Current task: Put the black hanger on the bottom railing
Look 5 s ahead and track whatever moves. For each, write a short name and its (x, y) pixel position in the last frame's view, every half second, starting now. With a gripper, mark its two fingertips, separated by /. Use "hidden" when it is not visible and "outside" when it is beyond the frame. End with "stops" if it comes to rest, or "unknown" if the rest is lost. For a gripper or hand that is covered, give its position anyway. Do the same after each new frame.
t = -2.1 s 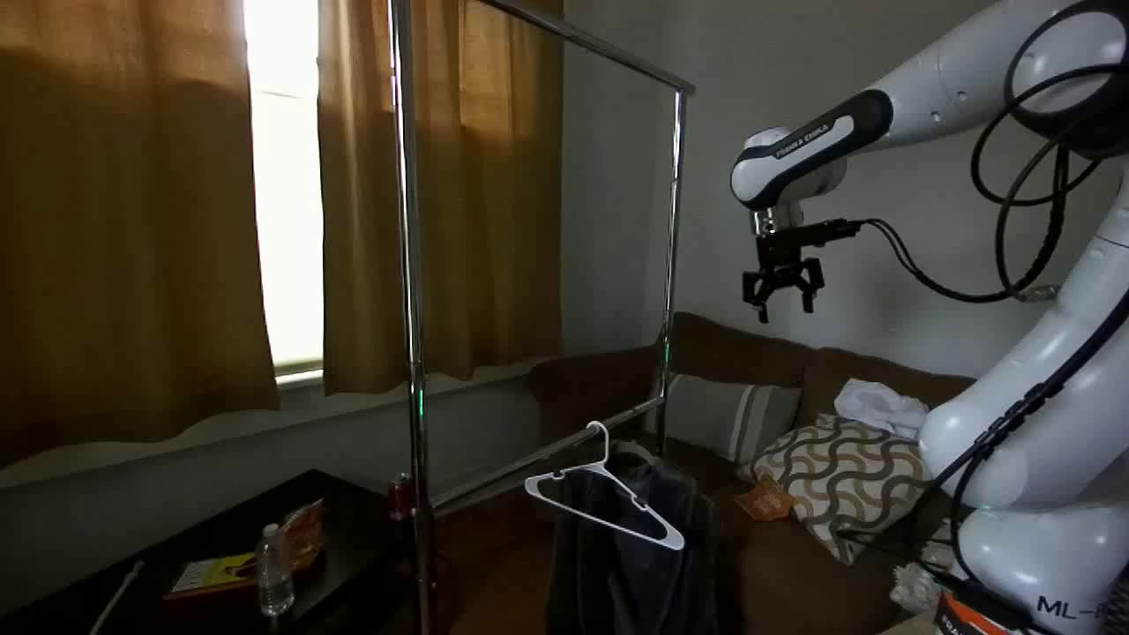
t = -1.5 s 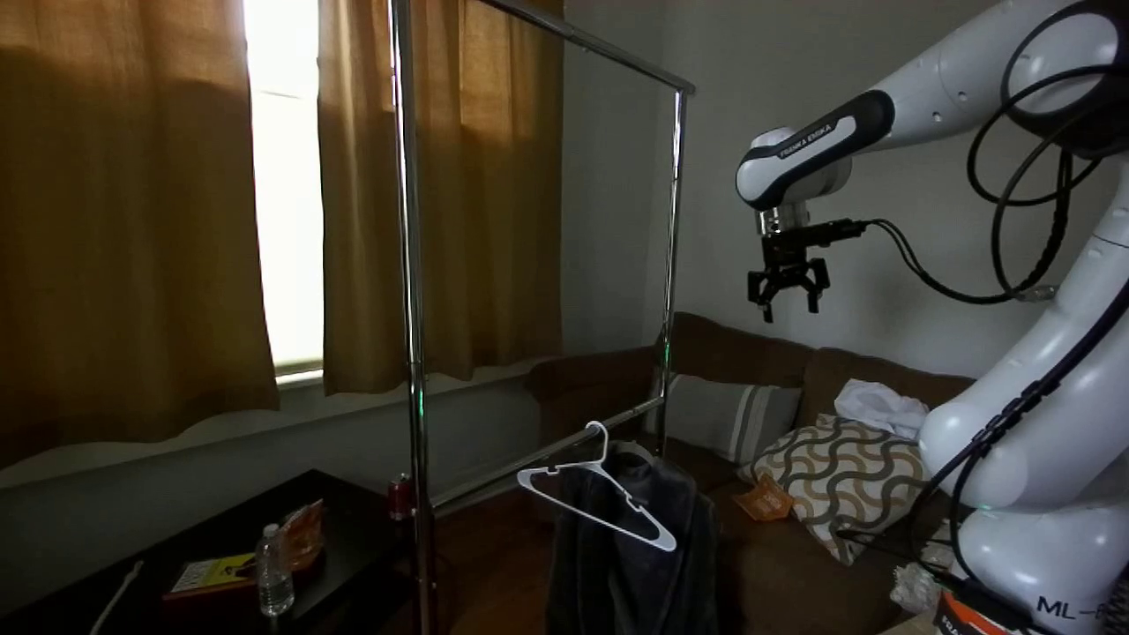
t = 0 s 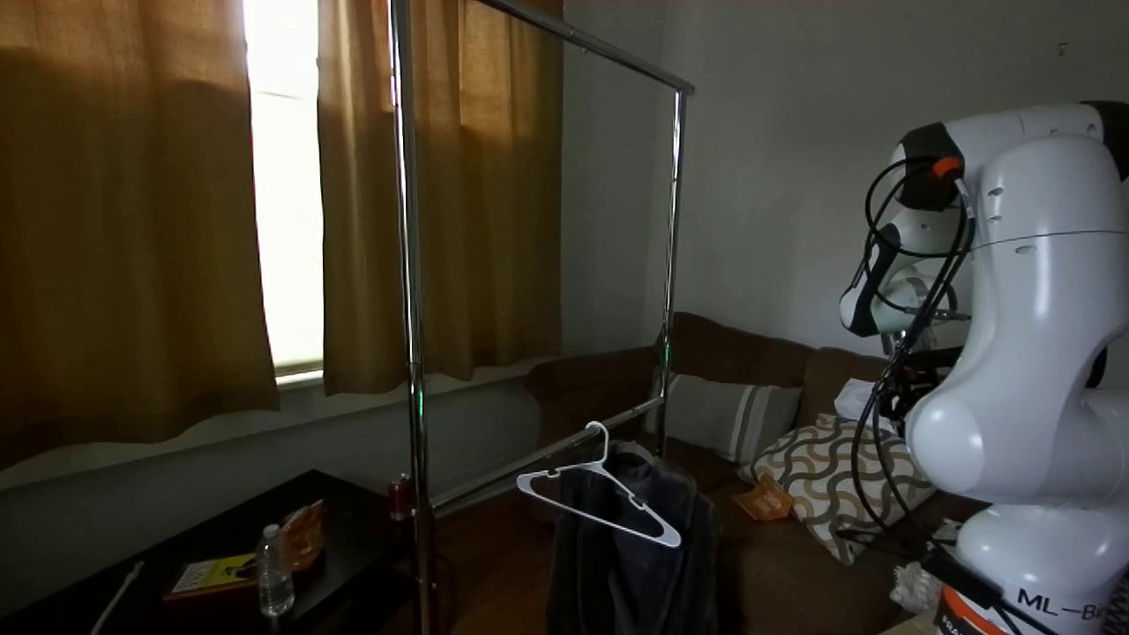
gripper: (949, 431)/(906, 438) (958, 456)/(914, 459) (981, 503)/(938, 506) (987, 520)/(946, 521) (1000, 528)/(956, 528) (1002, 540)/(958, 539) (983, 542)/(942, 539) (969, 547)/(934, 545) (968, 553)/(947, 552) (968, 553)/(960, 553) (963, 532)/(956, 533)

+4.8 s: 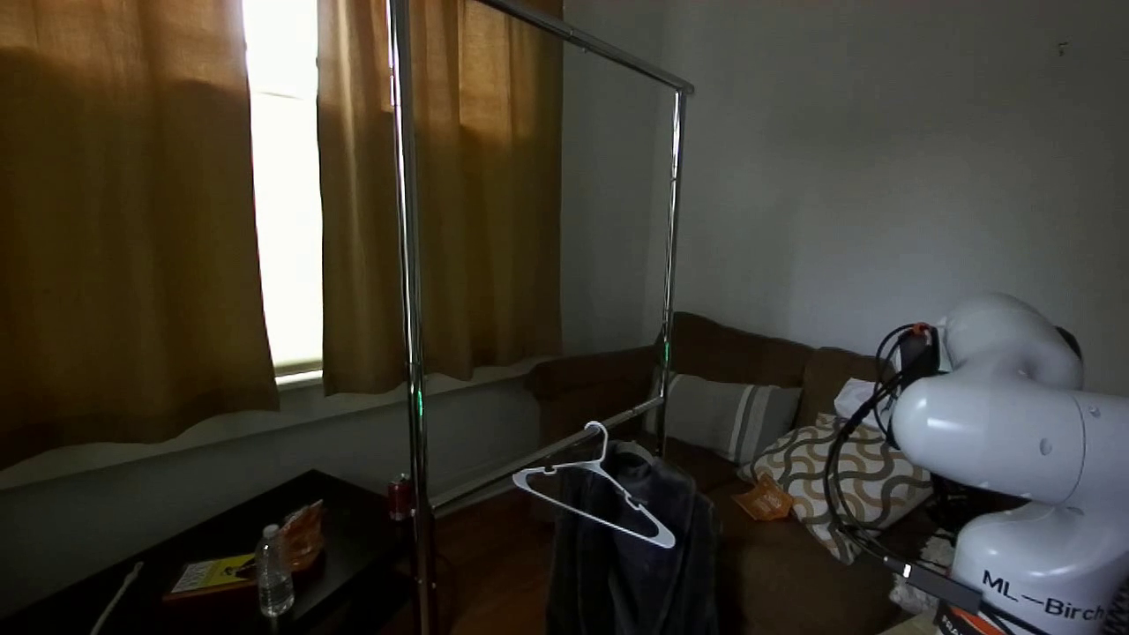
black hanger: (905, 538) (905, 534) (898, 522) (886, 512) (876, 499) (864, 520) (857, 530) stops
gripper: (967, 546)/(960, 547) (952, 512)/(945, 515) (938, 488)/(933, 492) (925, 477)/(921, 481) (921, 460)/(917, 465) (919, 458)/(916, 463) (902, 451)/(893, 463) (868, 439)/(857, 465) (864, 446)/(856, 471) (881, 457)/(860, 474) (898, 472)/(867, 480)

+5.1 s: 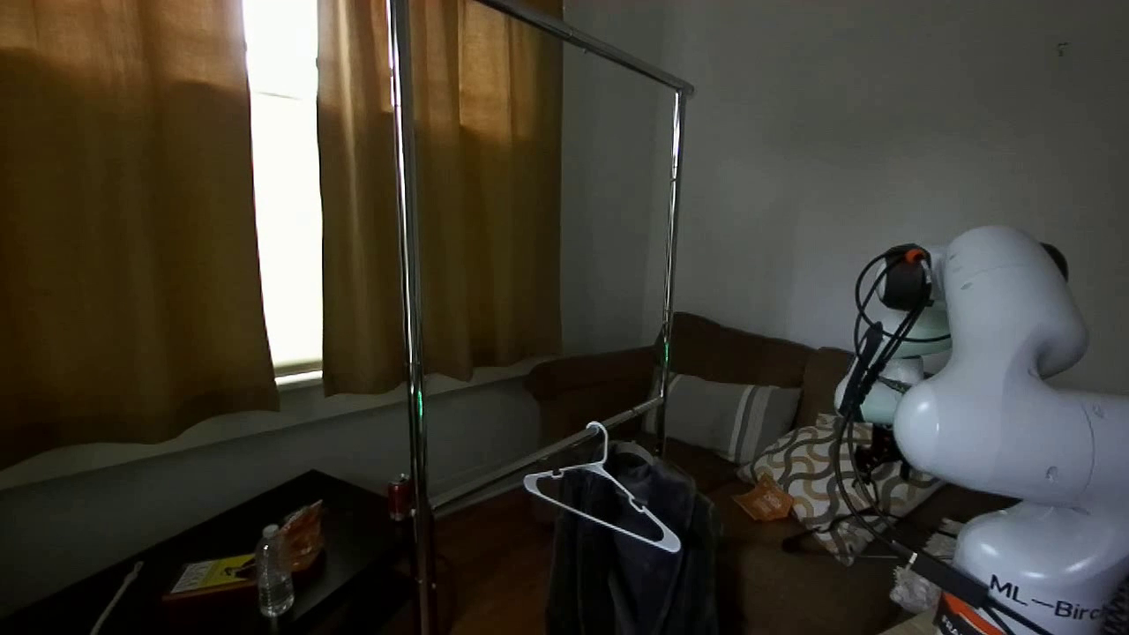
black hanger: (856, 531) (856, 531) (856, 531) (855, 533) (854, 536) (836, 520) (815, 502) (800, 489) (792, 484) (781, 469) (767, 448)
gripper: (902, 477)/(868, 482) (896, 486)/(860, 487) (891, 490)/(855, 490) (884, 500)/(858, 500) (865, 495)/(860, 495) (845, 485)/(842, 485) (806, 451)/(803, 451) (786, 436)/(783, 437) (786, 435)/(783, 435) (776, 403)/(773, 404) (768, 381)/(764, 382)

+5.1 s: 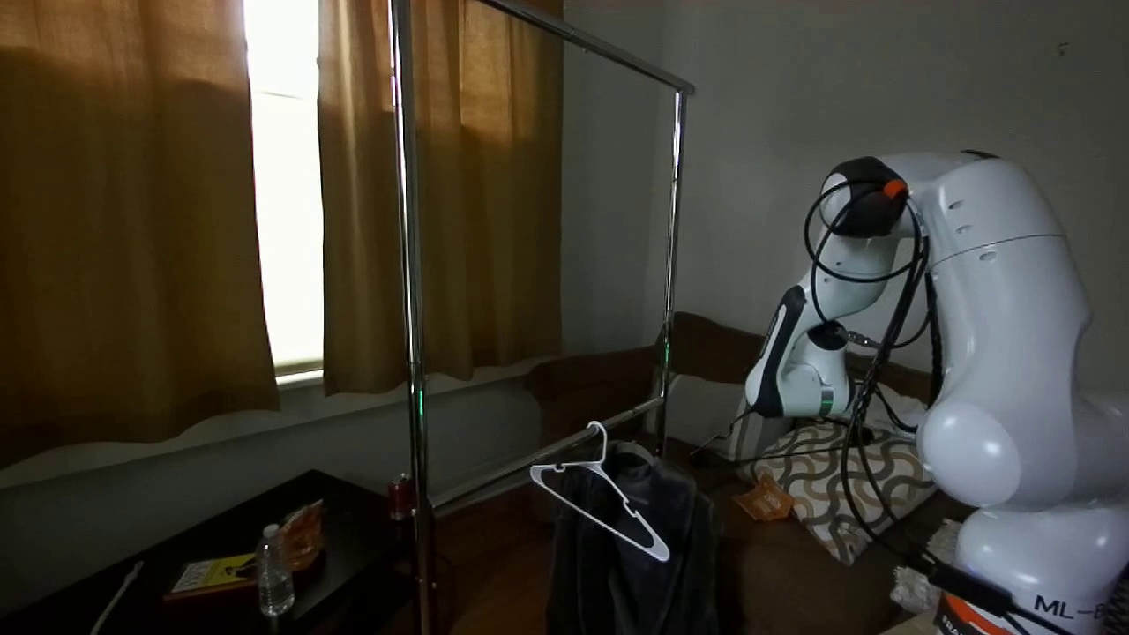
black hanger: (764, 443) (740, 431) (723, 422) (718, 420) (727, 416) (716, 424) (706, 432) (694, 436) (679, 432) (666, 434) (659, 451)
gripper: (762, 378)/(759, 378) (741, 364)/(738, 364) (721, 361)/(718, 362) (717, 360)/(714, 361) (731, 356)/(728, 356) (730, 363)/(727, 364) (711, 374)/(708, 375) (704, 376)/(701, 377) (694, 374)/(691, 374) (663, 369)/(660, 370) (674, 382)/(670, 383)

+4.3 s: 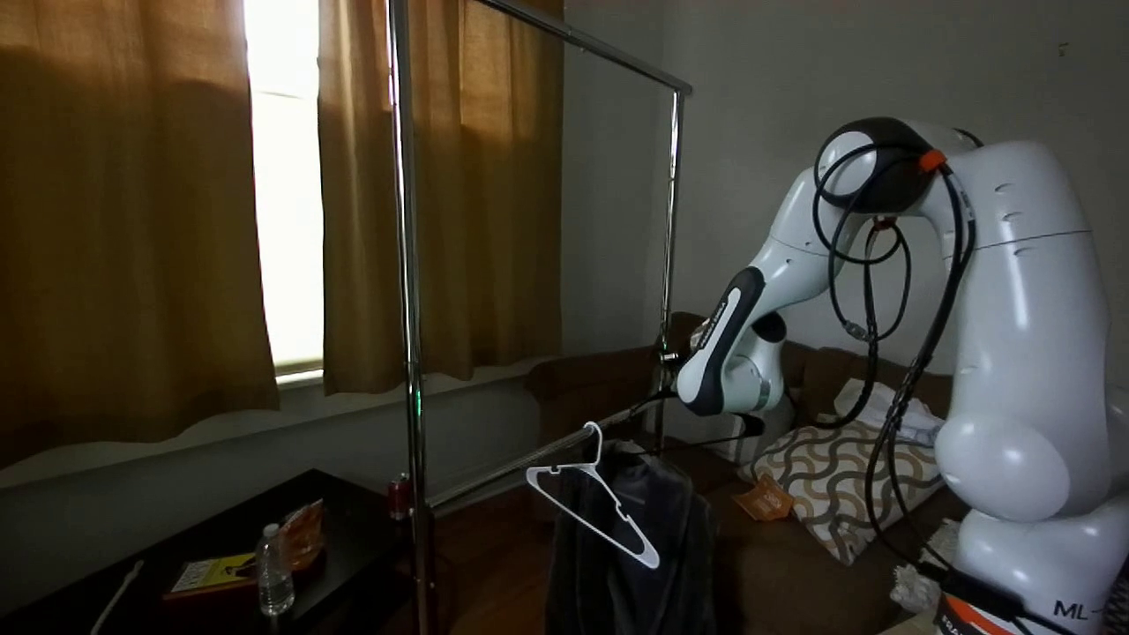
black hanger: (669, 429) (661, 446) (652, 461) (636, 465) (619, 476) (610, 485) (603, 485) (598, 487) (596, 488) (596, 486) (598, 479)
white hanger: (593, 497) (590, 497) (587, 497) (584, 493) (588, 489) (586, 490) (578, 487) (577, 488) (574, 486) stops
metal clothes rack: (538, 317) (536, 317) (534, 317) (534, 317) (534, 317) (532, 317) (522, 317) (520, 317) stops
dark garment on grey hanger: (632, 545) (629, 545) (626, 545) (626, 545) (626, 545) (625, 545) (615, 544) (614, 543) (612, 542) (605, 540) (603, 540)
gripper: (665, 365)/(661, 365) (675, 379)/(672, 380) (662, 388)/(659, 388) (654, 392)/(651, 392) (641, 400)/(637, 400) (629, 410)/(626, 410) (617, 411)/(614, 412) (614, 416)/(611, 417) (609, 420)/(605, 420) (606, 421)/(597, 422) (617, 420)/(589, 424)

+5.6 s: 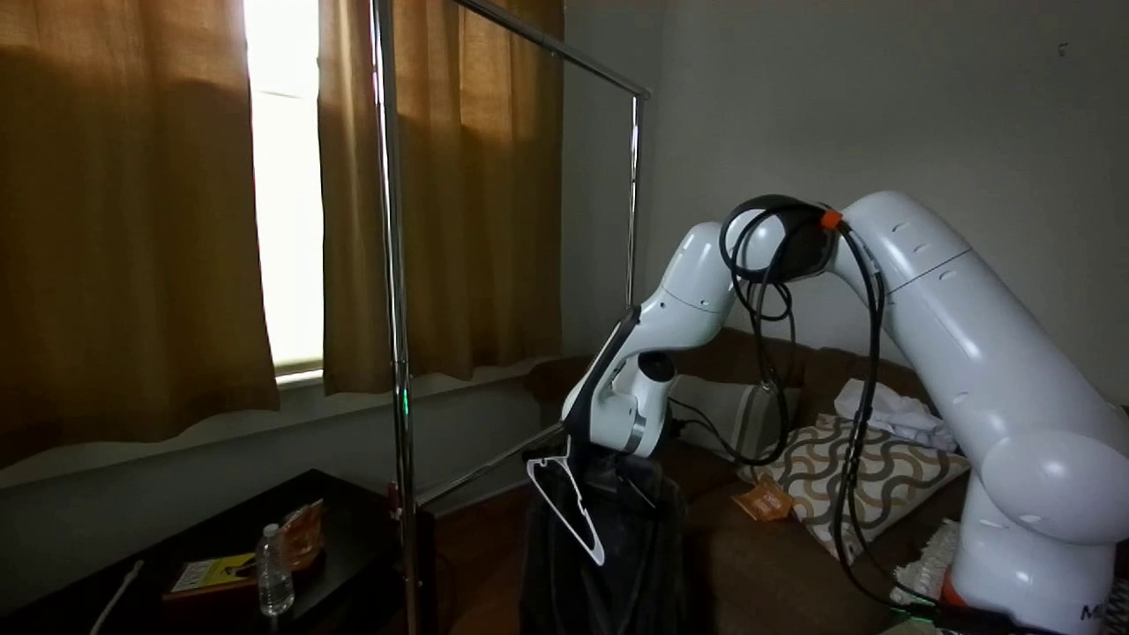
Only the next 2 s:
gripper: (618, 420)/(586, 431) (630, 415)/(601, 430) (649, 409)/(621, 425) (651, 397)/(625, 412) (653, 392)/(628, 407)

